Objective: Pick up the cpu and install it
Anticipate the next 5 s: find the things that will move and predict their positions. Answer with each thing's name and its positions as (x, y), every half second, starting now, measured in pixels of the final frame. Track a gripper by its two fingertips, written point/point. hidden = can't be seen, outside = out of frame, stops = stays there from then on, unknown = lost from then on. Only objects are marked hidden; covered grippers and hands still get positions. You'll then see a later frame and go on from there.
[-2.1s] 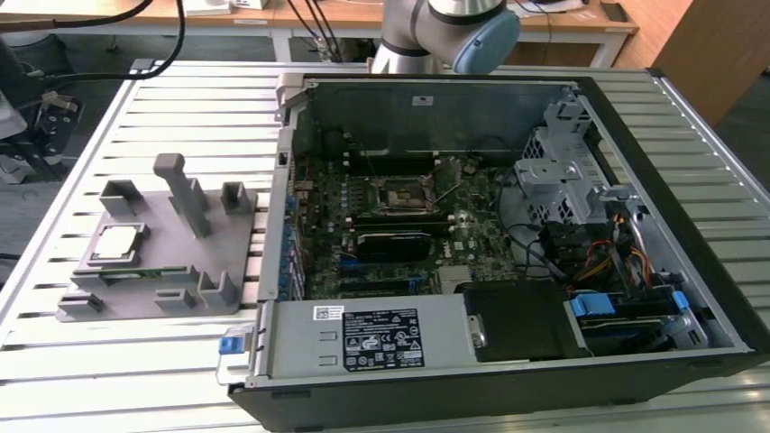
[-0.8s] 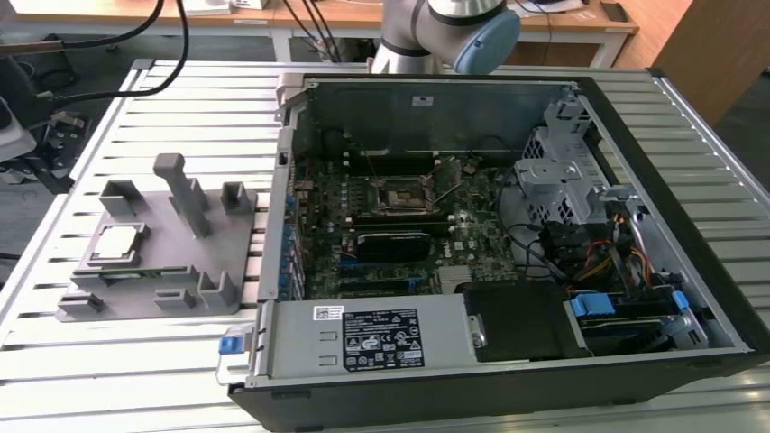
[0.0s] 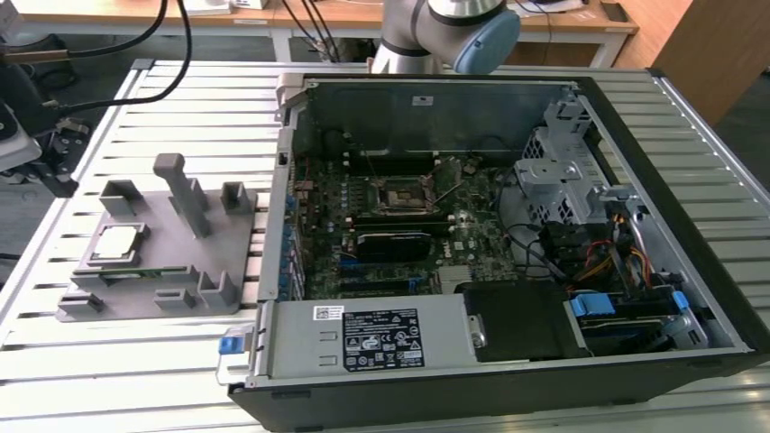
gripper: (74, 198)/(74, 198) (76, 199)/(75, 199) (77, 201)/(77, 201) (78, 202)/(78, 202) (81, 203)/(77, 203) (91, 204)/(70, 205) (103, 204)/(60, 208) (109, 205)/(56, 209) (113, 208)/(57, 212) (115, 212)/(60, 215) (117, 215)/(63, 218)

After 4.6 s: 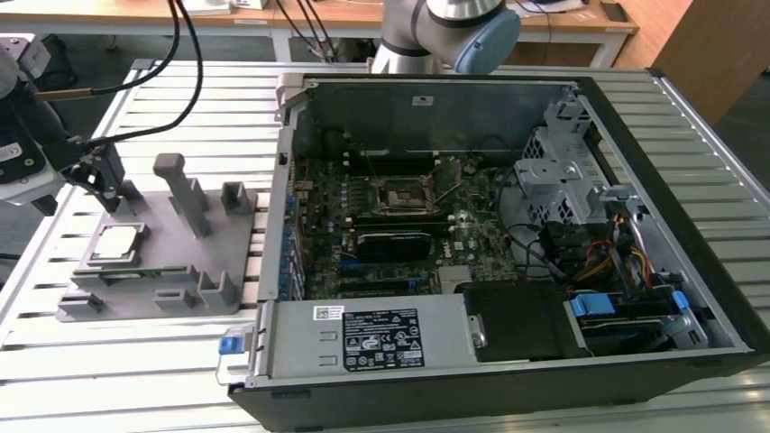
gripper: (116, 212)/(61, 216) (118, 216)/(63, 219) (119, 218)/(65, 221) (121, 221)/(67, 224) (123, 223)/(70, 227) (124, 225)/(71, 229) (125, 227)/(73, 230) (126, 228)/(74, 232) (127, 230)/(75, 233) stops

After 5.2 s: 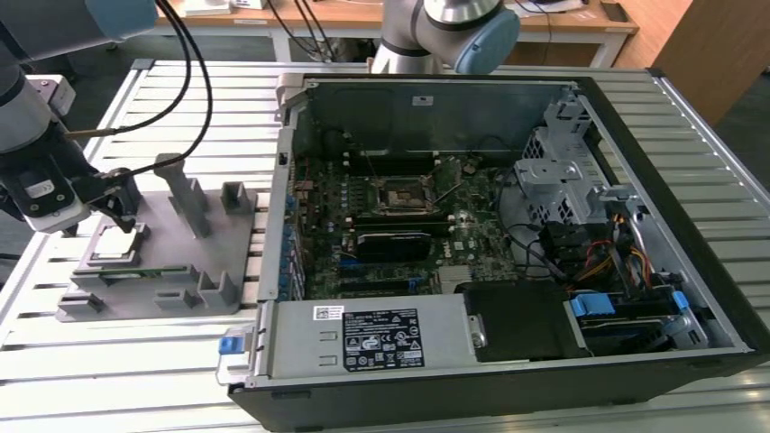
gripper: (131, 233)/(80, 236) (132, 235)/(82, 238) (134, 236)/(84, 239) (135, 238)/(86, 241) (136, 239)/(87, 242) (137, 241)/(89, 244) (139, 242)/(90, 245) (140, 242)/(92, 245) (141, 243)/(94, 246) (139, 245)/(99, 247) (136, 245)/(102, 247)

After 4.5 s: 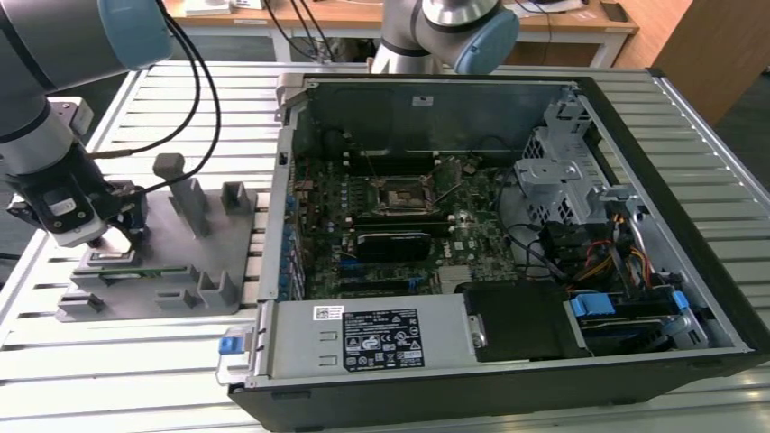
square silver CPU chip: (117, 242) (117, 242) (117, 242) (117, 242) (116, 241) (113, 238) (110, 234) (107, 230) (105, 229) (102, 226) (100, 224)
gripper: (139, 245)/(99, 247) (136, 245)/(102, 247) (136, 245)/(102, 247) (138, 245)/(100, 247) (138, 246)/(101, 248) (136, 245)/(101, 247) (132, 240)/(97, 242) (130, 237)/(94, 239) (128, 234)/(92, 236) stops

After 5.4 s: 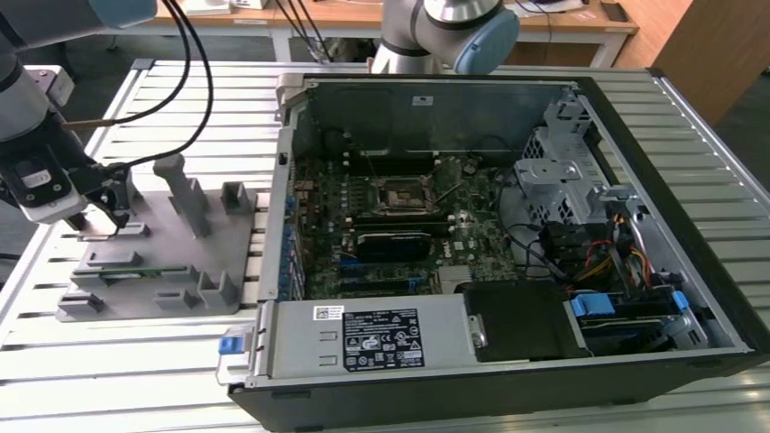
square silver CPU chip: (99, 223) (96, 220) (95, 218) (94, 216) (92, 215) (91, 213) (89, 211) (87, 209) (85, 207) stops
gripper: (124, 229)/(87, 231) (122, 226)/(85, 229) (121, 225)/(84, 227) (120, 223)/(82, 225) (119, 222)/(81, 224) (118, 221)/(80, 223) (117, 219)/(79, 221) (115, 217)/(77, 219) (113, 214)/(75, 216) stops

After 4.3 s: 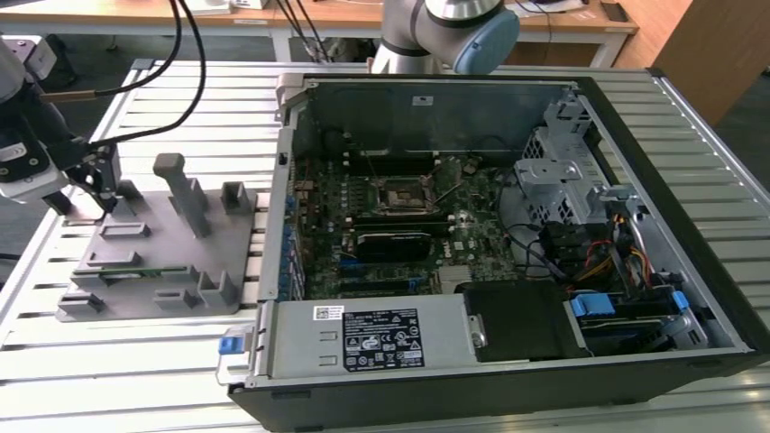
square silver CPU chip: (84, 206) (82, 203) (80, 201) (78, 199) (77, 197) (74, 194) (72, 192) (70, 189) (67, 186) (64, 183) (61, 179)
gripper: (112, 213)/(73, 215) (111, 211)/(72, 213) (109, 208)/(70, 210) (107, 206)/(68, 208) (106, 204)/(66, 206) (104, 201)/(64, 203) (103, 199)/(62, 201) (101, 197)/(60, 199) (98, 193)/(57, 195) (95, 189)/(54, 191) (93, 185)/(50, 187)

